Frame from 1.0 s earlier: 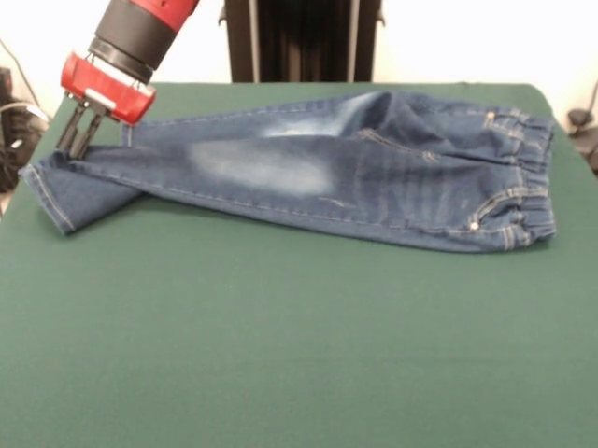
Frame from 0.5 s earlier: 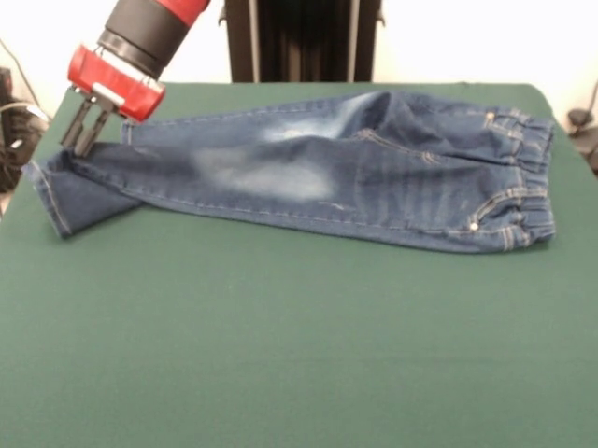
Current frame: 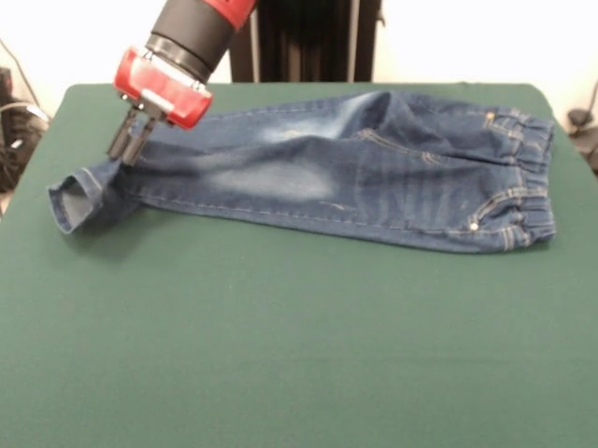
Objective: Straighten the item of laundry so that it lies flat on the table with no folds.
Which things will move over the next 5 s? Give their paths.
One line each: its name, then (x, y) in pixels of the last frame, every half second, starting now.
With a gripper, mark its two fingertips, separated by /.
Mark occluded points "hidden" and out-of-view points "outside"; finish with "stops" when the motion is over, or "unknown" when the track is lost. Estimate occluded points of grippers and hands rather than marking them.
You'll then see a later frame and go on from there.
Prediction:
gripper: (121, 156)/(121, 156) (127, 165)/(127, 165) (128, 168)/(127, 167) (158, 183)/(126, 169) (184, 171)/(152, 158) (177, 124)/(148, 105) (166, 117)/(144, 98) (168, 119)/(148, 100) (175, 119)/(156, 98) (181, 117)/(162, 95) (172, 117)/(152, 96)

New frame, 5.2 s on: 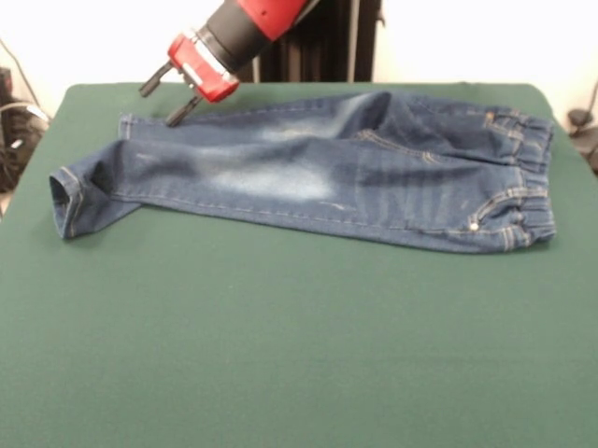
gripper: (165, 117)/(146, 96) (158, 118)/(138, 97) (154, 118)/(134, 97) (146, 118)/(126, 96) (126, 117)/(107, 95) (120, 125)/(98, 102) (159, 119)/(137, 99) (189, 110)/(168, 92) (186, 116)/(167, 98) (185, 116)/(165, 98) (168, 121)/(148, 103)

